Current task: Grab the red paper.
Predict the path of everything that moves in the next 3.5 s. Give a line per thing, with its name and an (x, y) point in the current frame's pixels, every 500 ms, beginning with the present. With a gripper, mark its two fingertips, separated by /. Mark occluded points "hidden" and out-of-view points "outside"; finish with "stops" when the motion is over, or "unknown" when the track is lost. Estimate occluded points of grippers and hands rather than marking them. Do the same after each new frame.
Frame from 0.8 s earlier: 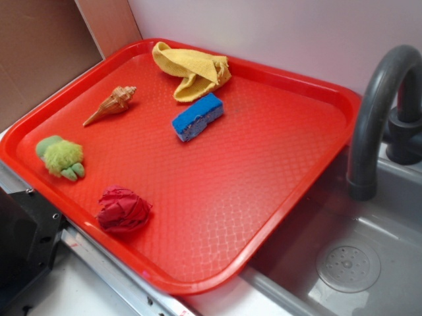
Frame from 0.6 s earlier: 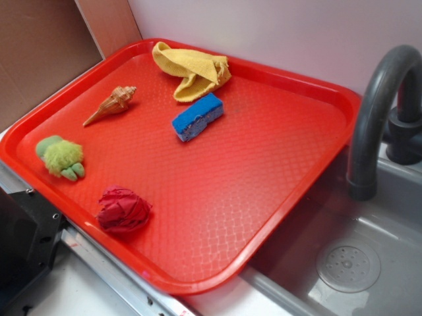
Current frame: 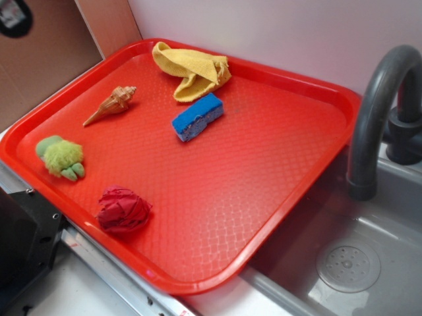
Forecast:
crumpled red paper: (123, 209) (123, 209) (123, 209) (123, 209) (121, 209) (119, 208) (119, 156) (89, 73)
robot's right gripper: outside/(26, 30) (47, 76)/(76, 84) (83, 141)/(117, 155) (112, 186)/(145, 204) (107, 223)/(142, 240) (113, 227)/(144, 242) (120, 198)/(142, 208) (100, 93)/(123, 98)

